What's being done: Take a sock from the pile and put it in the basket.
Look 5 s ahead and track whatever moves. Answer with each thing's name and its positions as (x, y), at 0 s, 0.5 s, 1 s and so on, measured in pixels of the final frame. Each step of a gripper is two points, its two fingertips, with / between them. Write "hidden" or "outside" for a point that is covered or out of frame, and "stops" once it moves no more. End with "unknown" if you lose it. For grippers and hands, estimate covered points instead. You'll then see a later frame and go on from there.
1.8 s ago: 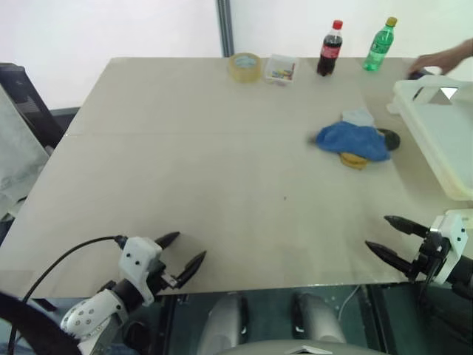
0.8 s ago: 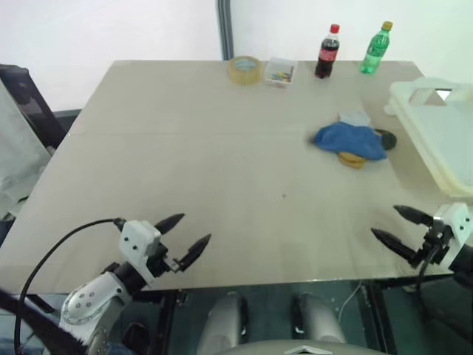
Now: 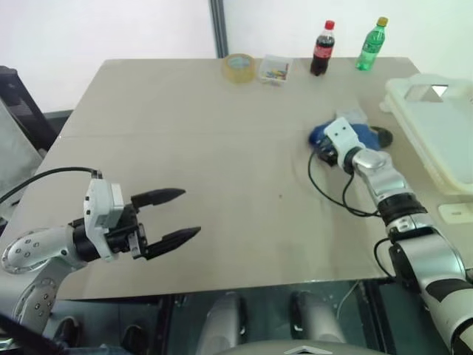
blue sock: (341, 137) (338, 135) (339, 136) (337, 136) (337, 137) (337, 137) (337, 137) (336, 138) (317, 146) stops
left gripper: (186, 191)/(201, 228) (183, 185)/(200, 220) (183, 185)/(200, 220) (185, 185)/(202, 220) (186, 185)/(203, 220) (185, 184)/(202, 219) (185, 184)/(202, 218) (186, 186)/(203, 220) (186, 187)/(203, 221) (183, 188)/(200, 220) (183, 186)/(200, 219)
right gripper: (311, 145)/(327, 136) (313, 145)/(325, 136) (304, 150)/(312, 143) (304, 147)/(313, 141) (307, 143)/(318, 136) (308, 143)/(319, 135) (308, 141)/(317, 135) (309, 139)/(312, 137) (273, 192)/(276, 189) (268, 177)/(283, 162) (279, 155)/(293, 145)

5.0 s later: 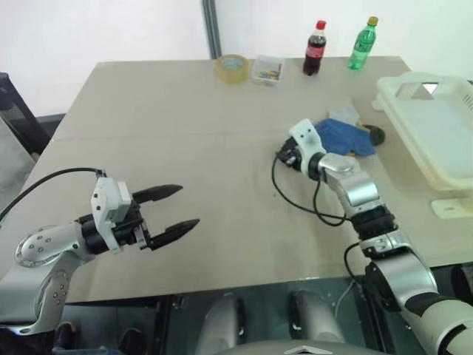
blue sock: (319, 145) (319, 146) (301, 183) (269, 201) (259, 200) (259, 200) (254, 202) (258, 202) stops
left gripper: (183, 186)/(200, 219) (183, 187)/(200, 220) (184, 188)/(201, 220) (189, 186)/(206, 218) (192, 185)/(208, 217) (194, 184)/(209, 216) (196, 184)/(210, 216) (197, 181)/(211, 214) (196, 179)/(211, 211) stops
right gripper: (279, 155)/(293, 145) (287, 152)/(290, 149) (274, 190)/(276, 187) (241, 202)/(243, 199) (236, 190)/(247, 184) (256, 191)/(270, 183) (274, 204)/(282, 195) (296, 172)/(306, 163) (314, 134)/(327, 125) (314, 135)/(326, 126) (314, 134)/(323, 127)

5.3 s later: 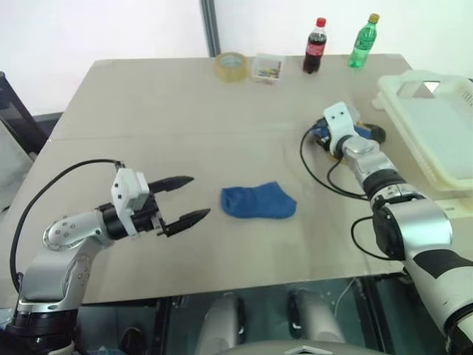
blue sock: (343, 134) (339, 131) (297, 140) (258, 158) (258, 158) (257, 158) (257, 157) (257, 156) (258, 158) (258, 169) (258, 191)
left gripper: (194, 178)/(211, 209) (194, 179)/(210, 211) (194, 181)/(210, 212) (190, 176)/(208, 204) (188, 152)/(212, 168) (209, 148)/(231, 159) (220, 153)/(231, 160) (227, 160)/(229, 162) (225, 165)/(227, 168) (218, 171)/(219, 173) (217, 187)/(219, 189)
right gripper: (313, 132)/(319, 127) (311, 129)/(315, 126) (270, 142)/(274, 138) (239, 160)/(246, 152) (268, 150)/(281, 139) (281, 162)/(286, 157) (283, 164)/(285, 161) (282, 160)/(284, 158) (287, 157)/(290, 155) (296, 172)/(298, 169) (295, 199)/(297, 197)

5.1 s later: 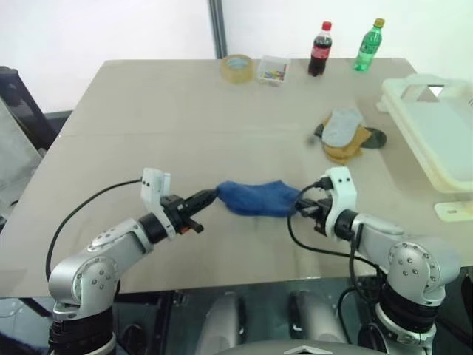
blue sock: (260, 201) (260, 201) (261, 201) (261, 201) (261, 201) (262, 202) (264, 201) (270, 200) (276, 198) (282, 197) (284, 197)
blue sock: (258, 196) (259, 197) (260, 197) (262, 198) (262, 198) (262, 199) (264, 199) (270, 198) (276, 196) (282, 195) (284, 196)
left gripper: (217, 190)/(219, 192) (218, 194)/(220, 196) (221, 196)/(222, 198) (223, 199)/(225, 201) (224, 205)/(231, 209) (222, 202)/(238, 209) (227, 194)/(245, 200) (249, 189)/(258, 194) (270, 185)/(272, 189) (273, 170)/(274, 173) (275, 170)/(276, 173)
right gripper: (295, 205)/(297, 203) (293, 207)/(295, 205) (292, 208)/(294, 204) (285, 203)/(290, 197) (266, 193)/(279, 181) (263, 193)/(276, 183) (266, 189)/(279, 179) (266, 193)/(278, 180) (267, 196)/(278, 182) (269, 199)/(280, 184) (285, 193)/(297, 180)

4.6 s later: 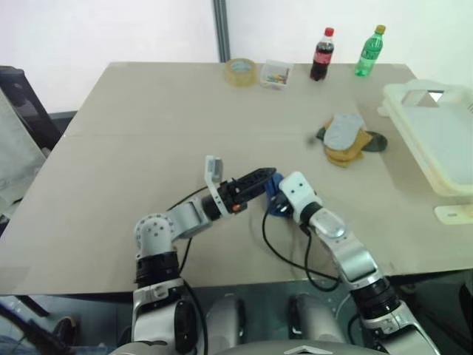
blue sock: (282, 197) (285, 197) (283, 199) (285, 203) (284, 203) (283, 202) (282, 201) (314, 166) (370, 107) (398, 119) (426, 132)
blue sock: (282, 195) (285, 196) (283, 198) (285, 201) (284, 201) (283, 200) (282, 200) (314, 164) (370, 105) (398, 117) (426, 129)
left gripper: (275, 169)/(276, 172) (275, 170)/(276, 173) (281, 171)/(282, 174) (293, 178)/(294, 180) (294, 180)/(296, 182) (294, 180)/(295, 182) (293, 180)/(295, 183) (292, 166)/(303, 182) (296, 149)/(317, 177) (301, 150)/(321, 179) (305, 152)/(324, 182)
right gripper: (269, 200)/(280, 185) (289, 192)/(301, 179) (289, 195)/(297, 181) (308, 184)/(320, 175) (305, 189)/(315, 183) (295, 198)/(301, 194) (285, 207)/(287, 205) (319, 173)/(321, 170) (376, 118)/(378, 115) (411, 124)/(411, 116) (445, 131)/(443, 117)

